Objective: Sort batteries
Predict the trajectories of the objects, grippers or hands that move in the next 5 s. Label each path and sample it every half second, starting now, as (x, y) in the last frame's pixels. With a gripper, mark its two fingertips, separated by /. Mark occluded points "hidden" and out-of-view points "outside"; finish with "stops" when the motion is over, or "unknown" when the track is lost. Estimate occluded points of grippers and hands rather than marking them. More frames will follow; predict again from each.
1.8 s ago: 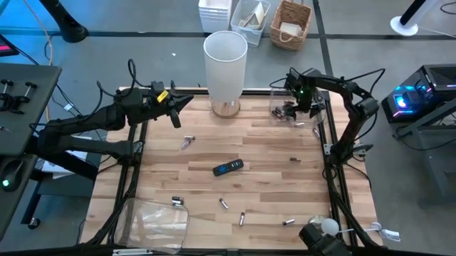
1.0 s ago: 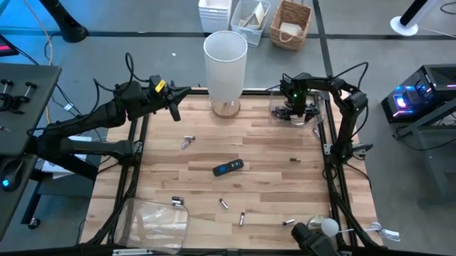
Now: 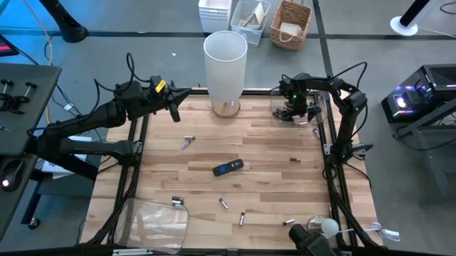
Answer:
clear plastic container with batteries: (297, 107) (292, 110) (292, 114) (290, 117) stops
silver battery: (300, 123) (294, 126) (296, 129) hidden hidden hidden (299, 129) (299, 129) (297, 130) (295, 131) (293, 132)
robot's right gripper: (293, 127)/(308, 123) (285, 130)/(299, 128) (293, 134)/(307, 130) (289, 141)/(304, 139) (288, 144)/(295, 143) (293, 136)/(293, 136) (299, 127)/(299, 127) (299, 125)/(303, 123) stops

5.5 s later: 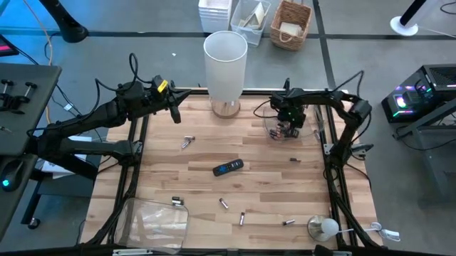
silver battery: (292, 134) (288, 134) (284, 130) (283, 127) (283, 127) (279, 127) (274, 127) hidden (183, 206) (177, 227) (172, 247)
robot's left gripper: (191, 90)/(191, 90) (189, 86)/(189, 86) (189, 86)/(189, 86) (189, 86)/(189, 86) (189, 86)/(189, 87) (189, 86)/(189, 86) (190, 89)/(190, 89) (194, 99)/(194, 99) (196, 105)/(196, 105) stops
robot's right gripper: (301, 126)/(301, 126) (301, 125)/(301, 125) (305, 132)/(311, 130) (297, 135)/(303, 134) (298, 134)/(300, 134) (299, 123)/(301, 123) (271, 130)/(272, 129) (226, 173)/(226, 172) (188, 207)/(188, 205) (178, 224)/(177, 217) (226, 212)/(224, 203)

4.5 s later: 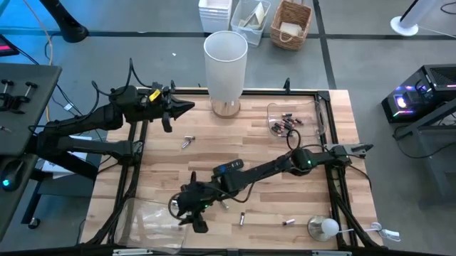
silver battery: (177, 227) (172, 247) stops
silver and black battery: (242, 218) (242, 218) hidden hidden hidden hidden hidden hidden hidden hidden (172, 243)
robot's left gripper: (194, 104)/(194, 104) (195, 104)/(195, 104) (199, 111)/(199, 111) (199, 116)/(199, 116) (199, 117)/(199, 117) (188, 107)/(188, 107) (169, 97)/(169, 97) (174, 100)/(174, 100) (176, 101)/(176, 101) (197, 122)/(197, 122) (198, 141)/(198, 141)
robot's right gripper: (178, 224)/(177, 217) (226, 212)/(224, 203) (242, 230)/(247, 223) (237, 223)/(245, 221) (237, 221)/(244, 220) (240, 216)/(241, 216) (198, 204)/(198, 202) (179, 209)/(179, 207) (182, 215)/(180, 207) (238, 200)/(238, 191) (263, 227)/(268, 221)

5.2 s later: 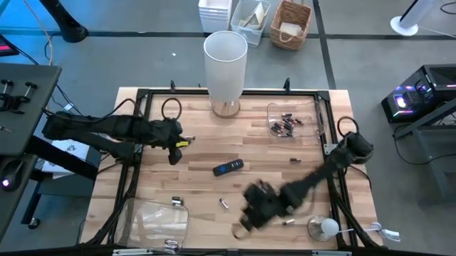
slim gray battery: (186, 144) hidden hidden hidden hidden (279, 128) (279, 132) (280, 137) (280, 138) hidden hidden
robot's left gripper: (189, 143)/(189, 143) (181, 140)/(181, 141) (181, 142)/(186, 148) (183, 147)/(185, 151) (192, 153)/(193, 154) (264, 129)/(265, 130) (270, 118)/(273, 125) (235, 105)/(238, 114) (234, 118)/(237, 125) (228, 128)/(230, 137) (220, 128)/(221, 137)
robot's right gripper: (243, 209)/(247, 204) (224, 181)/(225, 174) (249, 167)/(251, 160) (247, 159)/(251, 152) (279, 156)/(282, 150) (294, 131)/(299, 126) (292, 131)/(297, 126) (292, 129)/(297, 124) (296, 124)/(302, 122) (284, 129)/(290, 128) (277, 135)/(280, 132)

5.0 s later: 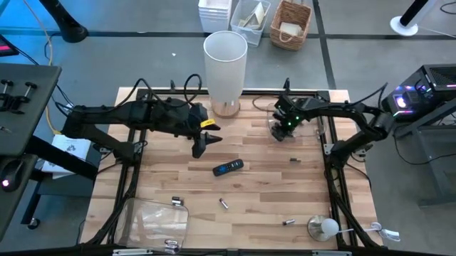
clear plastic container with batteries: (295, 122) (291, 126) (291, 113) stops
robot's left gripper: (220, 128)/(221, 137) (215, 124)/(219, 133) (214, 117)/(218, 126) (213, 116)/(217, 125) (210, 118)/(215, 126) (210, 116)/(215, 124) (210, 108)/(214, 117) (196, 107)/(200, 116) (193, 101)/(196, 112) (195, 101)/(198, 112) (202, 96)/(207, 105)
robot's right gripper: (277, 135)/(280, 132) (278, 143)/(279, 138) (272, 116)/(275, 113) (271, 121)/(273, 116) (270, 129)/(270, 124) (271, 127)/(271, 126) (273, 116)/(273, 115) (258, 116)/(258, 116) (239, 133)/(239, 133) (269, 116)/(269, 116) (271, 116)/(272, 109)

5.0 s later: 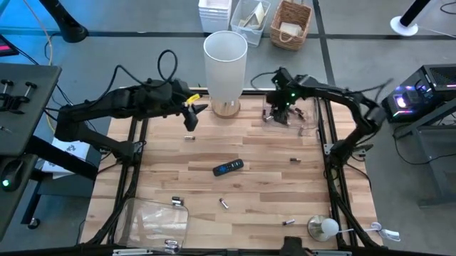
slim gray battery: (269, 118) hidden hidden hidden hidden (278, 117) (273, 109) (243, 141) (199, 203) (173, 238) (175, 233)
robot's left gripper: (202, 96)/(207, 105) (202, 92)/(207, 101) (201, 92)/(207, 101) (201, 93)/(206, 101) (201, 93)/(206, 101) (202, 92)/(207, 101) (200, 90)/(205, 99) (184, 78)/(190, 86) (180, 84)/(184, 93) (175, 96)/(177, 106) (181, 112)/(185, 121)
robot's right gripper: (271, 116)/(272, 109) (271, 123)/(270, 117) (269, 124)/(268, 119) (269, 126)/(268, 123) (267, 123)/(267, 122) (271, 112)/(271, 111) (279, 100)/(280, 99) (238, 135)/(238, 134) (200, 185)/(200, 184) (188, 204)/(188, 204) (216, 180)/(216, 180)

